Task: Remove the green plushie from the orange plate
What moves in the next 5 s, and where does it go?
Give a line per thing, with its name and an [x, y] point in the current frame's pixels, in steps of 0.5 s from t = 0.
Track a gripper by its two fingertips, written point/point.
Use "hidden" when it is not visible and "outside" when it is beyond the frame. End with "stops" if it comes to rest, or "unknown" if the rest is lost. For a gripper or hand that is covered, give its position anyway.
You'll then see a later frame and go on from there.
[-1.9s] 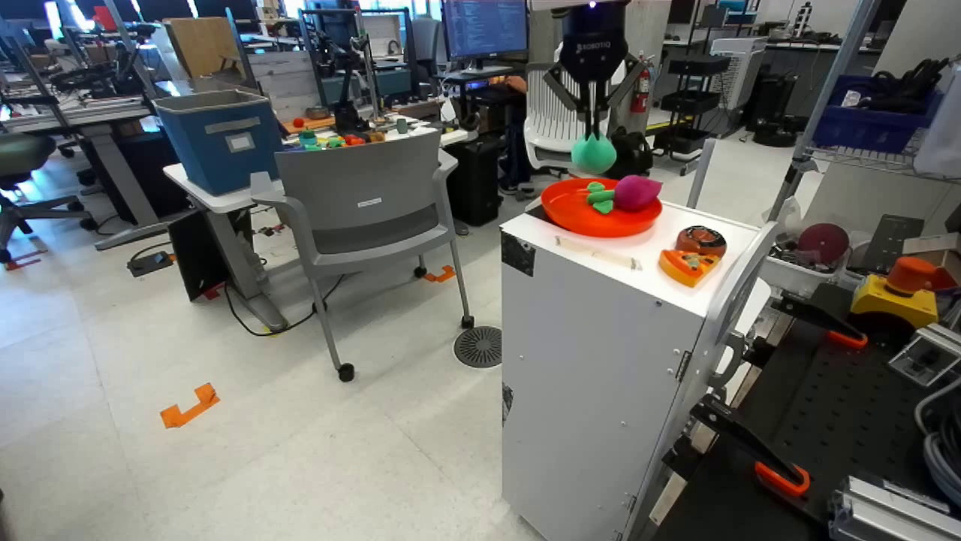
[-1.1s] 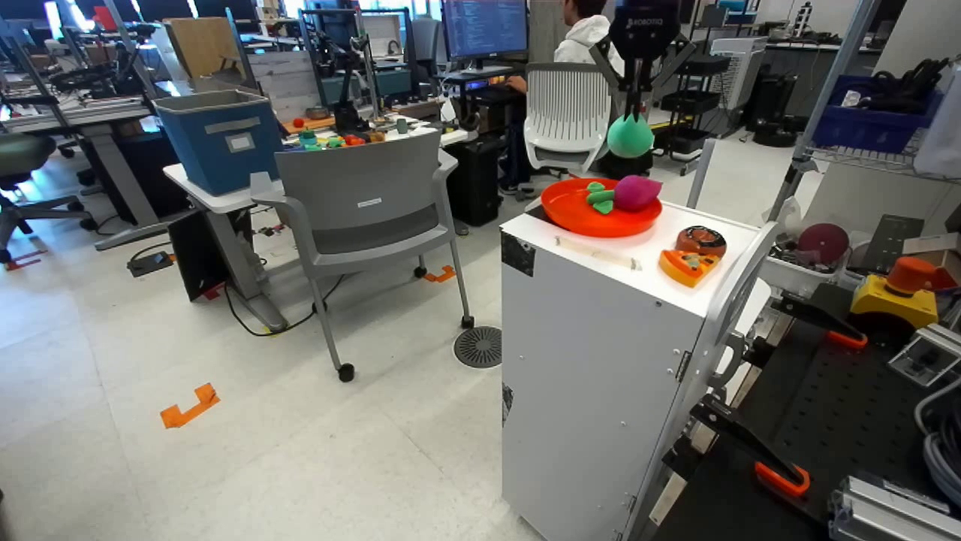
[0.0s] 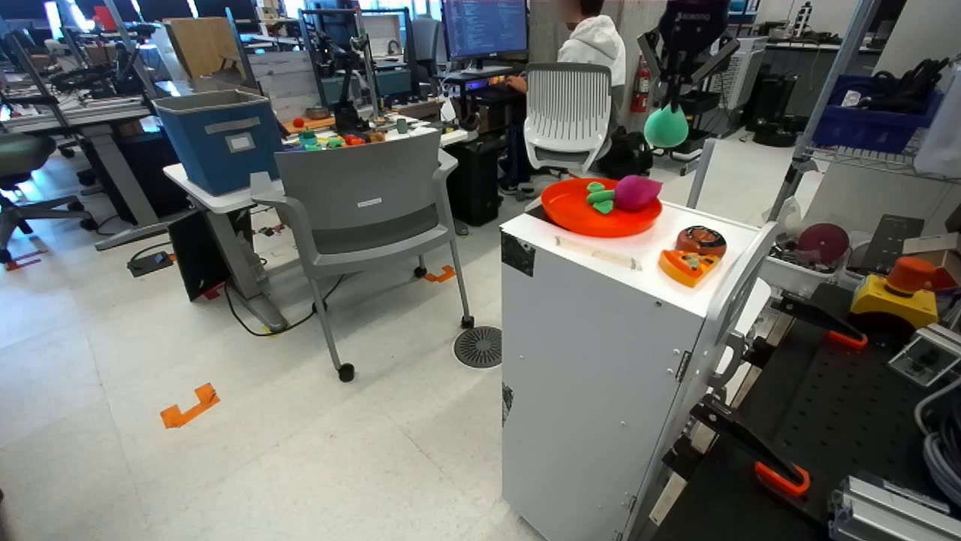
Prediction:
green pear-shaped plushie: [667, 126] [674, 125] [673, 129] [660, 144] [638, 147] [636, 146] [637, 143] [644, 130] [643, 122] [634, 124] [631, 122]
gripper: [671, 113]/[668, 112] [679, 112]/[675, 112] [680, 114]/[677, 114] [665, 130]/[662, 130] [638, 132]/[634, 132] [626, 131]/[623, 131] [644, 130]/[641, 130] [658, 121]/[654, 121] [645, 109]/[642, 110] [640, 114]/[637, 115] [637, 109]/[634, 110]

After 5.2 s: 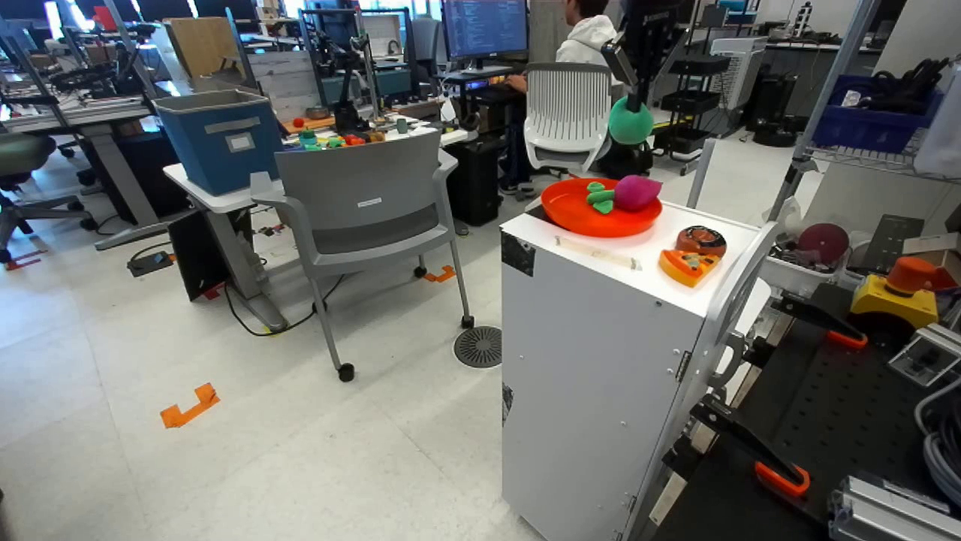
green pear-shaped plushie: [631, 120] [640, 123] [658, 131] [674, 141] [687, 145] [700, 147] [695, 133] [678, 115] [658, 101] [650, 110] [648, 124]
gripper: [637, 109]/[635, 110] [647, 111]/[644, 111] [666, 120]/[663, 121] [682, 133]/[679, 133] [697, 137]/[694, 136] [706, 137]/[703, 136] [716, 129]/[712, 129] [680, 98]/[678, 99] [663, 88]/[661, 89] [657, 103]/[655, 104] [655, 114]/[653, 115]

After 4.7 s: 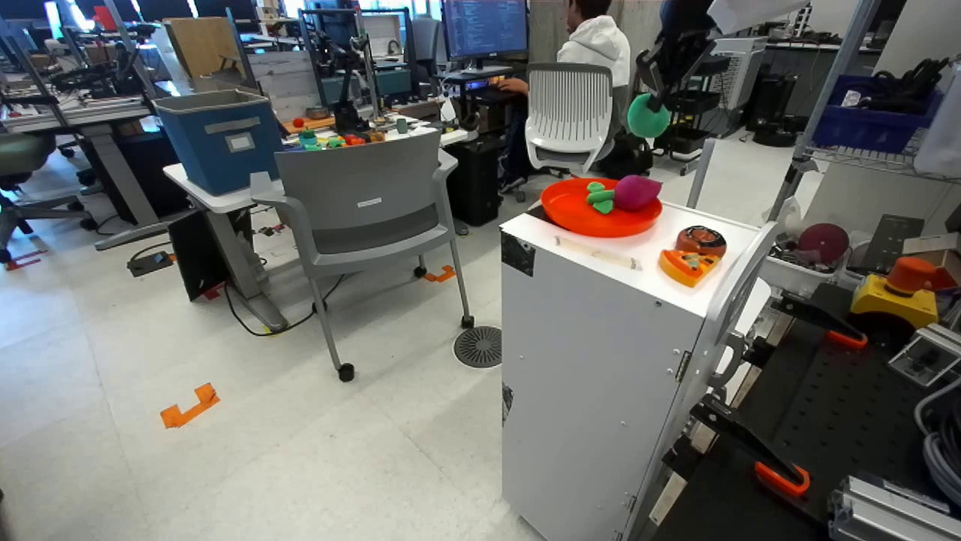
green pear-shaped plushie: [649, 116] [647, 128] [651, 138] [656, 147] [668, 149] [677, 142] [682, 134] [696, 123] [710, 124] [723, 127] [729, 129]
gripper: [656, 108]/[654, 109] [654, 119]/[652, 120] [657, 132]/[654, 132] [664, 138]/[661, 138] [677, 136]/[674, 136] [686, 127]/[682, 127] [689, 120]/[686, 120] [705, 108]/[702, 108] [722, 109]/[718, 109] [735, 115]/[731, 115] [742, 116]/[738, 115]

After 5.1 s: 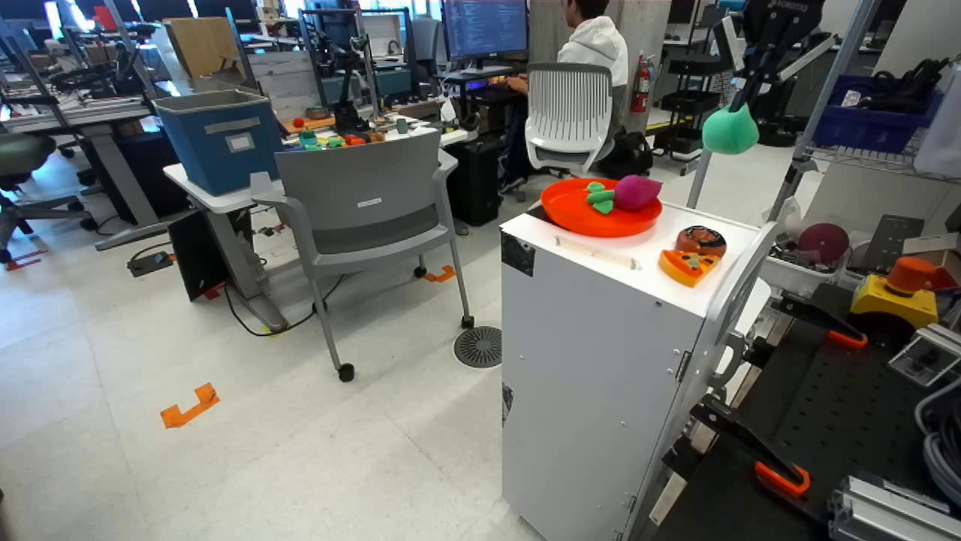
green pear-shaped plushie: [730, 129] [728, 126] [719, 116] [722, 114] [698, 113] [678, 114] [674, 119] [674, 122] [675, 116] [667, 110] [648, 105]
gripper: [742, 116]/[738, 115] [740, 112]/[736, 111] [730, 101]/[726, 100] [731, 100]/[727, 100] [705, 97]/[701, 97] [686, 100]/[682, 100] [684, 103]/[680, 103] [682, 108]/[678, 107] [693, 106]/[689, 106] [674, 97]/[671, 98] [652, 93]/[649, 95]

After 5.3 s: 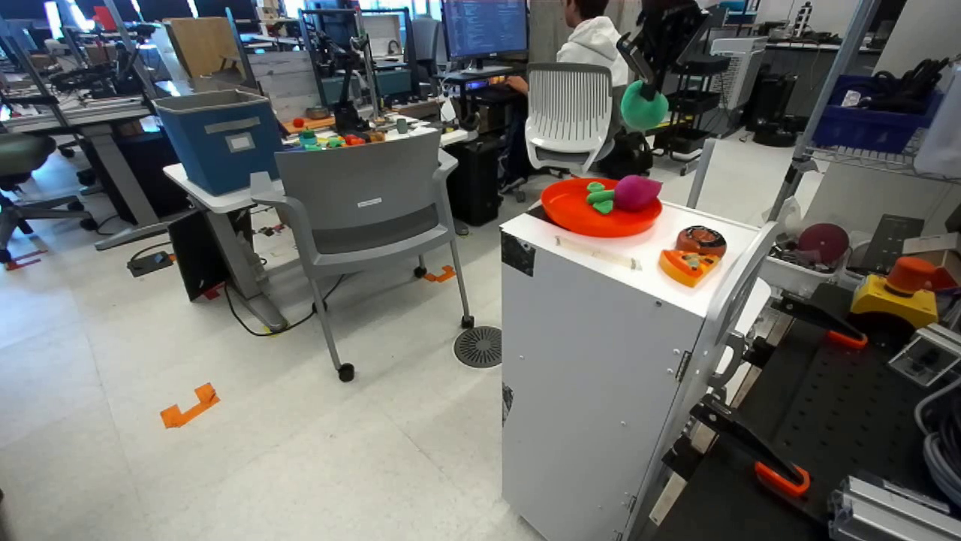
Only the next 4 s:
green pear-shaped plushie: [644, 105] [583, 204] [523, 303] [480, 366] [476, 362] [478, 367] stops
gripper: [651, 94]/[648, 96] [660, 89]/[639, 99] [674, 76]/[627, 99] stops

